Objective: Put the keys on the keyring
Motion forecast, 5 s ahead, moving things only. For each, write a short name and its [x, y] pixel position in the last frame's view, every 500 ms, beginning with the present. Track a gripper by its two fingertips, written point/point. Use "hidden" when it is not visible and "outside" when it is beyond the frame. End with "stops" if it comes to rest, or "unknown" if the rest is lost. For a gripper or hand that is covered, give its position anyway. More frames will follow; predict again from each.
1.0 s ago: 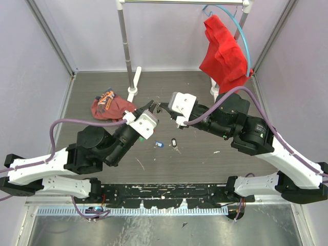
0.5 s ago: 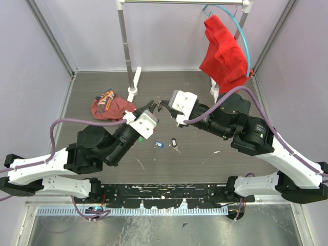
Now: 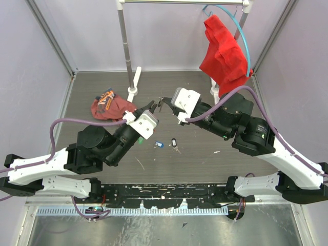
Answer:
large metal keyring: [153, 110] [153, 119] [157, 127] [161, 133] [164, 137] [164, 136] [160, 133] [156, 133] [155, 133] [155, 133] [158, 130]
key with black tag: [160, 104] [163, 108] [169, 120] [172, 127] [175, 131] [175, 131] [172, 127] [166, 125] [165, 124] [165, 124] hidden
key with green tag: [140, 138] [141, 142] [141, 148] [142, 152] [145, 153] [148, 156] [149, 155] [150, 155] [149, 155] [147, 154] [150, 149]
robot's left gripper: [155, 103]/[155, 103] [159, 108]/[159, 108] [165, 120]/[165, 120] [169, 128]/[169, 128] [172, 130]/[172, 130] [173, 131]/[173, 131] [167, 121]/[167, 121] [164, 125]/[164, 125] [162, 123]/[162, 123] stops
robot's right gripper: [164, 98]/[164, 98] [166, 102]/[166, 102] [174, 113]/[174, 113] [174, 120]/[174, 120] [173, 122]/[175, 116] [192, 116]/[198, 104] [188, 109]/[199, 100] [184, 108]/[196, 105] [167, 114]/[173, 115] [163, 118]/[167, 118] [163, 117]/[163, 117]

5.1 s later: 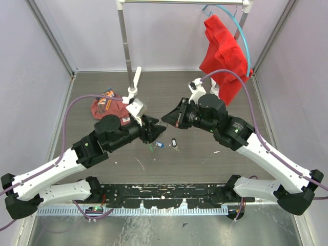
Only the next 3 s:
large metal keyring: [159, 129] [177, 130] [194, 143] [192, 148] [193, 147] [195, 146] [196, 145]
key with black tag: hidden hidden hidden [192, 141] [194, 138] [196, 135] [197, 133]
key with green tag: [151, 147] [168, 148] [187, 155] [193, 167] [191, 165] [189, 163] [187, 161]
robot's left gripper: [159, 120]/[165, 127] [152, 116]/[165, 127] [148, 115]/[161, 124] [144, 116]/[158, 126] [134, 114]/[151, 122] [114, 117]/[133, 120] [112, 137]/[130, 136]
robot's right gripper: [164, 118]/[164, 118] [181, 114]/[181, 114] [196, 136]/[196, 136] [195, 135]/[195, 135] [192, 117]/[203, 117] [202, 113]/[222, 112] [208, 124]/[227, 123]

